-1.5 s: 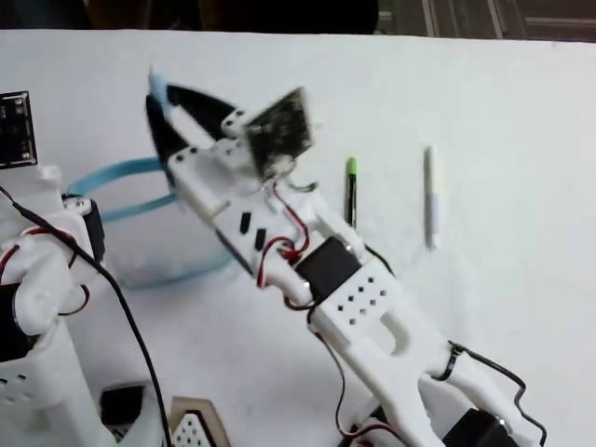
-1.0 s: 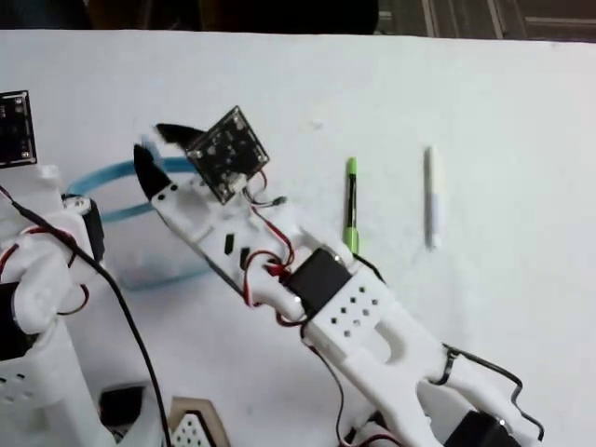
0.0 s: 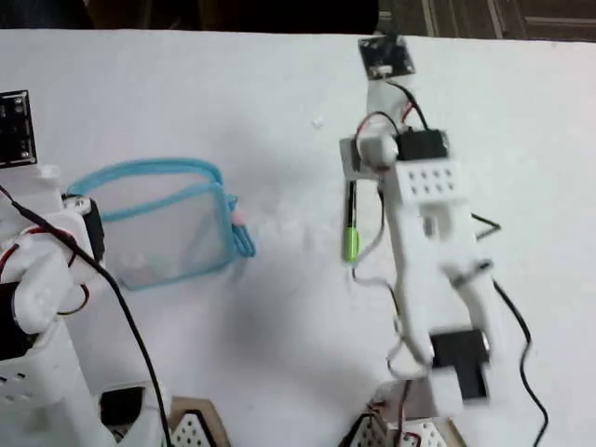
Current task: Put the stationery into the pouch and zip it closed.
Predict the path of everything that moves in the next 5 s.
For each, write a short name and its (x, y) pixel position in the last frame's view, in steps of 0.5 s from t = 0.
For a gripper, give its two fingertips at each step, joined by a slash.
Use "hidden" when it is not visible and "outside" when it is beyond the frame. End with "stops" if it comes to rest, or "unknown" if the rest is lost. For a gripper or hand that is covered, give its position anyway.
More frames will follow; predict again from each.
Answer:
green and black pen: (351, 210) (352, 209) (353, 209) (346, 182) (305, 186) (308, 258) (251, 174) (195, 116) (157, 206) (143, 251) (142, 255)
right gripper: (355, 149)/(396, 140) (351, 161)/(382, 155) (347, 174)/(369, 171) (342, 142)/(355, 141) (300, 131)/(314, 129) (300, 199)/(315, 196) (249, 126)/(269, 122) (194, 77)/(217, 71) (165, 133)/(220, 103) (293, 127)/(360, 104) (415, 135)/(462, 135)

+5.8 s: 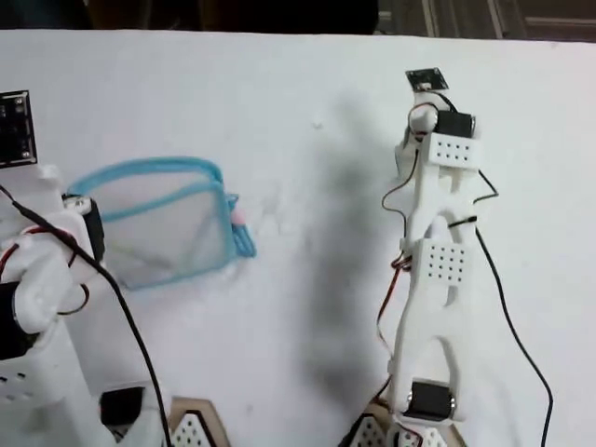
white marker: (433, 197) (407, 203) (382, 209) (356, 215) (303, 155) (207, 115) (182, 148) (176, 197) (171, 247) (170, 257) (170, 257)
right gripper: (416, 170)/(441, 174) (393, 174)/(415, 176) (370, 178)/(389, 177) (347, 182)/(363, 179) (294, 131)/(317, 124) (197, 96)/(222, 83) (197, 110)/(227, 97) (222, 135)/(259, 123) (248, 160)/(292, 149) (252, 240)/(282, 220) (243, 247)/(263, 227)

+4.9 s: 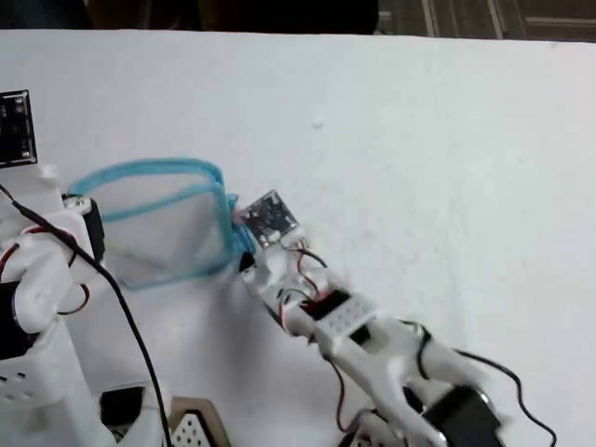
blue-trimmed mesh zipper pouch: (156, 222) (156, 222) (156, 222) (159, 219) (185, 222) (211, 226) (189, 179) (188, 156) (207, 173) (197, 182) (172, 175)
light blue pen: (197, 237) (197, 237) (197, 237) (199, 236) (224, 236) (248, 237) (222, 193) (210, 172) (220, 180) (212, 189) (206, 193)
green and black pen: (145, 258) (145, 258) (145, 258) (149, 258) (188, 261) (227, 264) (205, 217) (194, 192) (202, 197) (194, 203) (187, 205)
white marker: (170, 257) (170, 257) (170, 257) (171, 256) (200, 259) (229, 262) (206, 215) (196, 190) (209, 194) (199, 200) (190, 202)
left gripper: (69, 198)/(78, 200) (69, 198)/(78, 200) (69, 198)/(78, 200) (75, 193)/(85, 195) (56, 159)/(89, 151) (37, 126)/(94, 107) (7, 165)/(23, 158) (16, 218)/(21, 212) (183, 222)/(191, 222) (191, 215)/(202, 218) (133, 178)/(142, 178)
right gripper: (245, 252)/(266, 230) (235, 226)/(249, 216) (260, 194)/(276, 187) (299, 126)/(311, 112) (267, 95)/(278, 73) (235, 64)/(245, 34) (190, 13)/(203, 5) outside outside outside (223, 11)/(238, 0)

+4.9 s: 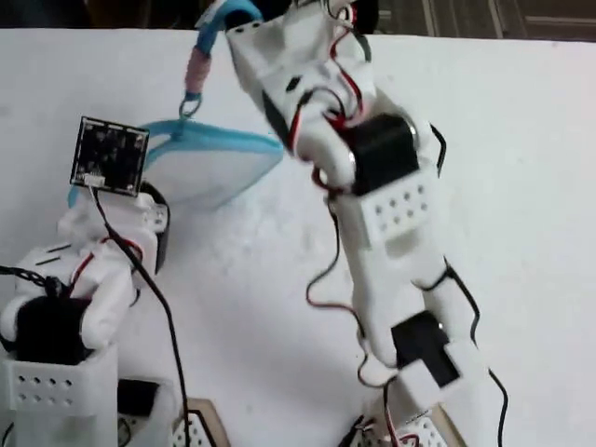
blue-trimmed mesh zipper pouch: (170, 173) (180, 184) (236, 281) (240, 270) (244, 258) (249, 254) (250, 259) (245, 259) (229, 258) (202, 255) (183, 252)
light blue pen: (203, 188) (219, 210) (253, 289) (255, 282) (257, 274) (259, 272) (260, 275) (258, 275) (245, 271) (218, 265) (200, 262)
green and black pen: (182, 201) (207, 219) (252, 298) (255, 292) (257, 285) (259, 283) (260, 286) (258, 286) (245, 283) (218, 278) (199, 277)
white marker: (186, 198) (207, 216) (255, 289) (258, 282) (260, 274) (263, 272) (264, 275) (262, 275) (249, 270) (223, 260) (206, 255)
left gripper: (136, 182)/(145, 182) (119, 166)/(129, 165) (133, 174)/(146, 175) (147, 181)/(186, 184) (160, 188)/(225, 194) (172, 191)/(250, 194) (182, 183)/(251, 179) (193, 175)/(244, 173) (198, 180)/(227, 180) (183, 188)/(201, 188) (156, 198)/(179, 199)
right gripper: (227, 9)/(240, 0) (207, 16)/(227, 2) (177, 51)/(193, 30) (193, 45)/(210, 25) (209, 39)/(227, 20) (221, 35)/(240, 17) (224, 34)/(243, 17) (223, 34)/(242, 17) (223, 34)/(241, 17) outside (288, 10)/(299, 4)

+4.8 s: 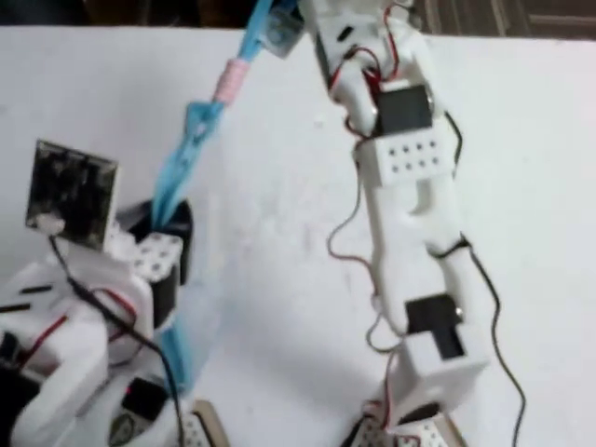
blue-trimmed mesh zipper pouch: (186, 253) (177, 249) (168, 245) (167, 227) (177, 189) (181, 185) (172, 198) (192, 202) (221, 205) (244, 207) (244, 207)
light blue pen: (203, 264) (194, 260) (186, 256) (183, 240) (189, 208) (190, 204) (183, 213) (207, 214) (240, 215) (265, 215) (265, 215)
green and black pen: (203, 277) (193, 276) (183, 274) (180, 259) (186, 226) (186, 219) (174, 228) (195, 229) (226, 229) (250, 229) (250, 229)
white marker: (210, 255) (200, 254) (189, 252) (186, 240) (193, 211) (188, 207) (174, 217) (194, 219) (222, 219) (244, 220) (244, 220)
left gripper: (163, 198)/(185, 199) (146, 198)/(170, 199) (129, 198)/(155, 199) (133, 175)/(157, 175) (168, 118)/(184, 117) (192, 109)/(206, 110) (185, 132)/(201, 135) (170, 174)/(185, 177) (155, 221)/(169, 223) (145, 262)/(157, 264) (155, 275)/(167, 278)
right gripper: (276, 6)/(287, 0) (306, 16)/(317, 10) (337, 26)/(348, 20) (343, 32)/(378, 25) (313, 32)/(409, 22) (311, 62)/(402, 39) (331, 190)/(371, 168) (335, 236)/(359, 220) (335, 256)/(352, 246) (335, 277)/(347, 272) (339, 304)/(350, 299)

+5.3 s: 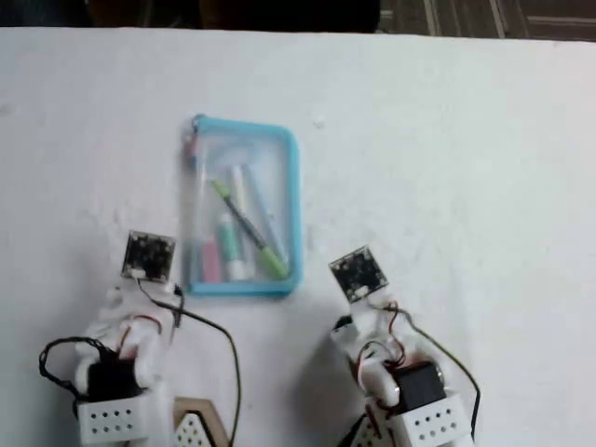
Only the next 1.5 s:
left gripper: (161, 283)/(173, 286) (162, 288)/(174, 291) (162, 292)/(175, 296) (163, 296)/(175, 300)

